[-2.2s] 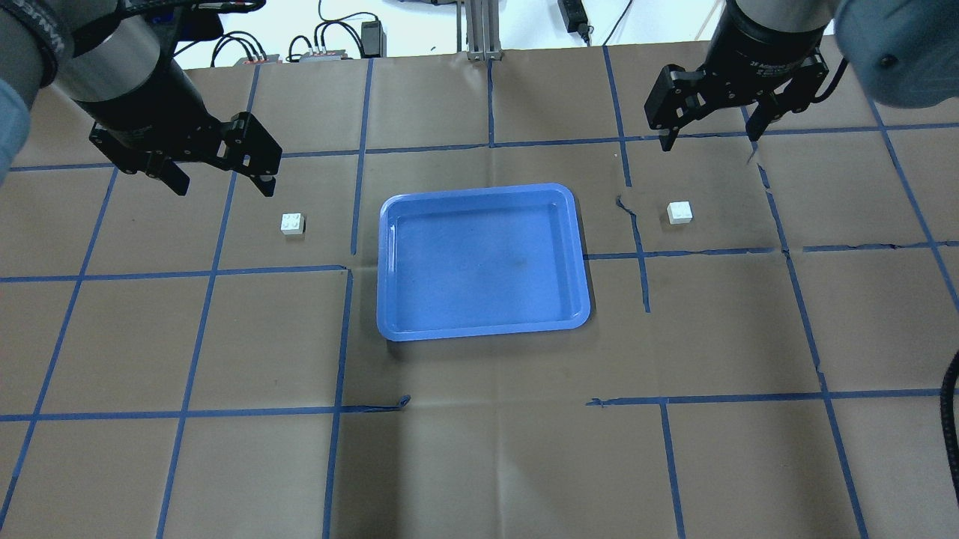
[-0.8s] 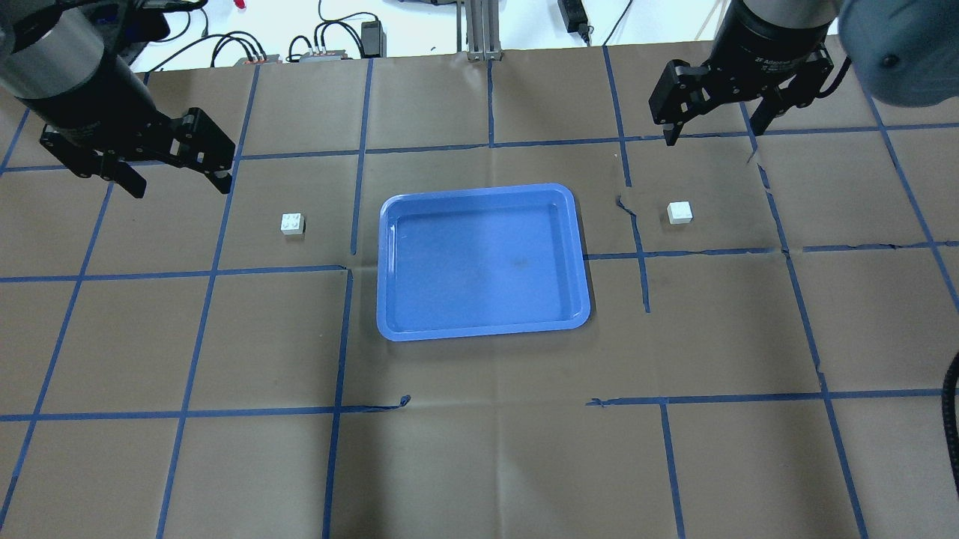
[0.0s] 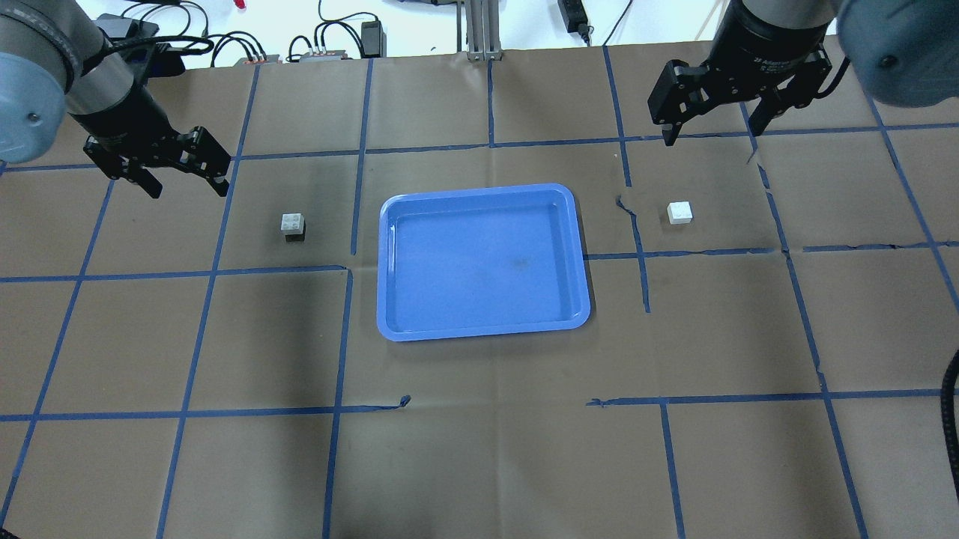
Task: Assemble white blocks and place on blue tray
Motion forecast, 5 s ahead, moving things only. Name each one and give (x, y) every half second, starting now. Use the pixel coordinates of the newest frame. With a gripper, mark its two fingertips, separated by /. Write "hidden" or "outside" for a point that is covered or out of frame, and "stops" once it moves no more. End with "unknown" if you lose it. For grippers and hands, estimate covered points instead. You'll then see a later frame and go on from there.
small white block: (292, 225) (292, 225) (292, 225) (292, 225) (292, 225) (290, 225) (283, 225) (276, 222) (318, 217) (369, 231) (423, 255)
robot's left gripper: (161, 194)/(222, 191) (186, 215)/(243, 214) (204, 231)/(258, 232) (221, 228)/(271, 228) (242, 217)/(289, 218) (255, 212)/(301, 215) (267, 215)/(296, 218) (273, 213)/(290, 214) (313, 202)/(329, 210) (385, 218)/(395, 234) (436, 246)/(437, 265)
robot's right gripper: (670, 139)/(749, 131) (670, 140)/(749, 132) (671, 143)/(751, 134) (673, 144)/(752, 130) (687, 156)/(746, 114) (708, 167)/(722, 103) (756, 164)/(739, 105) (762, 161)/(743, 109) (737, 179)/(721, 131) (710, 209)/(699, 161) (697, 225)/(689, 179)

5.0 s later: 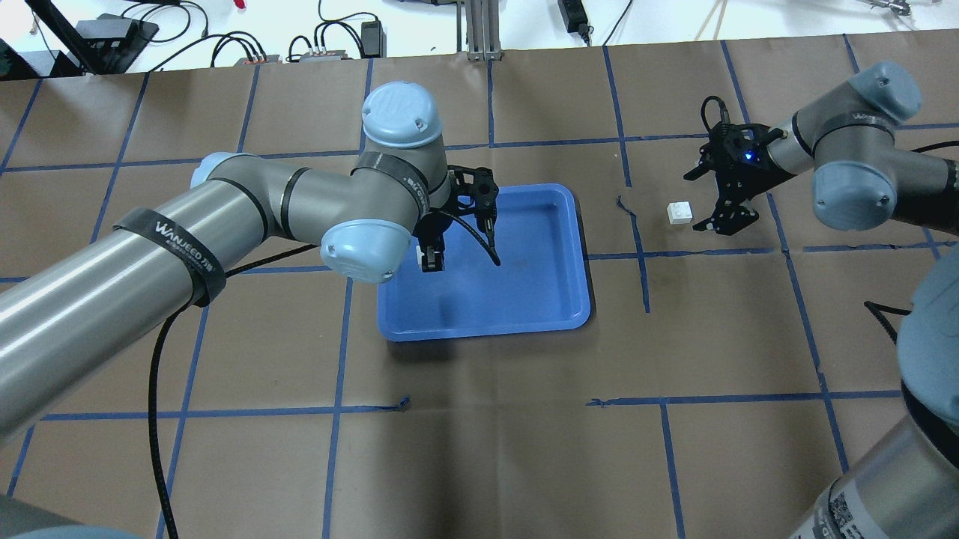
small white block: (423, 255) (444, 267) (463, 276) stops
small white block: (679, 213) (679, 213) (679, 213) (679, 213) (679, 215) (683, 205) (664, 204) (632, 212) (601, 220) (558, 236) (509, 255)
robot's left gripper: (436, 246)/(437, 265) (457, 265)/(456, 283) (472, 271)/(471, 289) (476, 263)/(475, 288) (467, 233)/(468, 282) (393, 207)/(409, 258) (296, 181)/(341, 225) (250, 175)/(320, 190) (233, 183)/(309, 179) stops
robot's right gripper: (697, 225)/(689, 179) (694, 233)/(685, 187) (693, 235)/(684, 189) (689, 234)/(682, 196) (686, 228)/(681, 204) (687, 218)/(684, 200) (693, 200)/(690, 183) (678, 200)/(676, 182) (617, 227)/(615, 208) (554, 251)/(554, 231) (515, 266)/(515, 247)

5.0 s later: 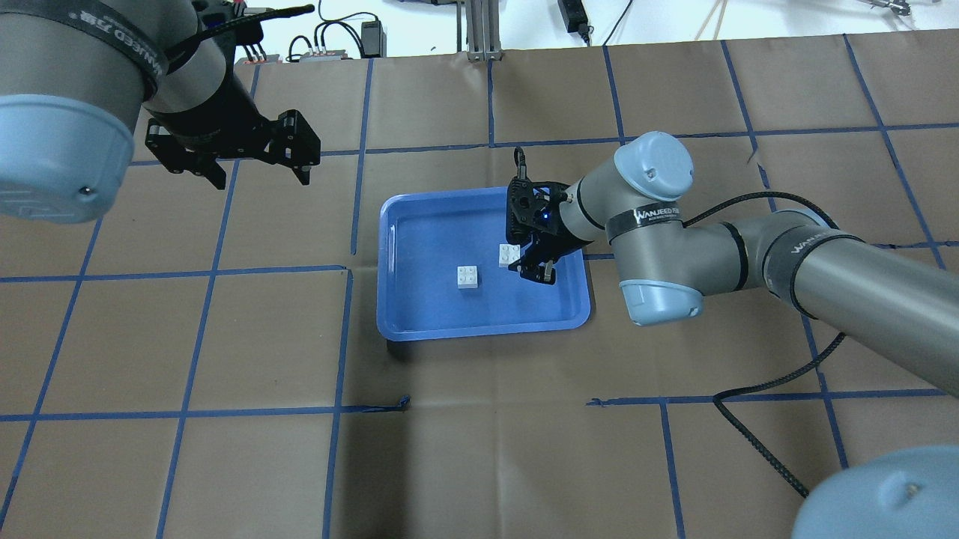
small white block: (509, 255) (501, 265) (494, 268) (487, 274) stops
robot's right gripper: (515, 266)/(515, 247) (505, 275)/(505, 256) (499, 277)/(501, 259) (492, 285)/(493, 266) (491, 287)/(492, 269) (490, 288)/(491, 269) (489, 293)/(491, 264) (493, 289)/(496, 247) (510, 271)/(516, 221) (553, 258)/(580, 213) (605, 234)/(659, 203)

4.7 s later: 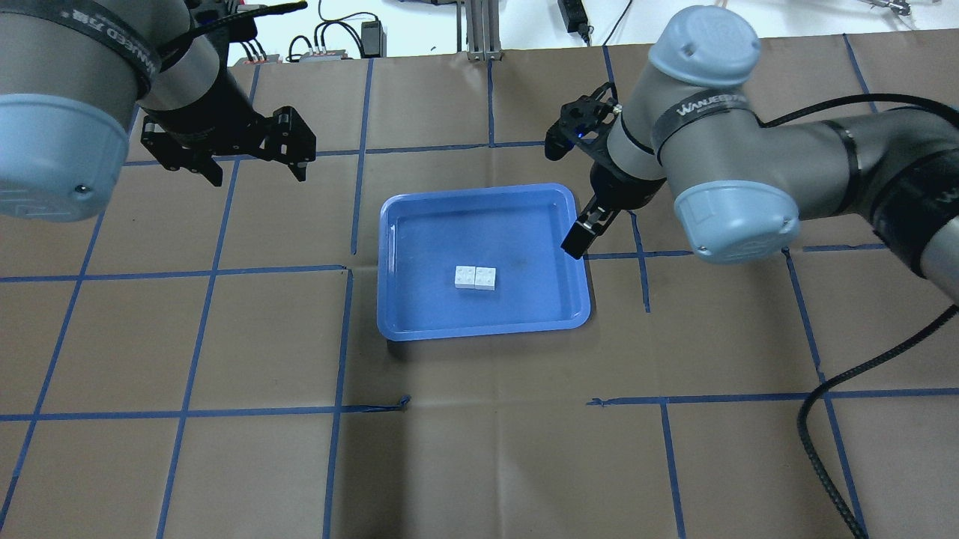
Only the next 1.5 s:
robot's right gripper: (573, 252)/(608, 210) (615, 222)/(677, 199) (662, 175)/(740, 166) (685, 165)/(769, 159)

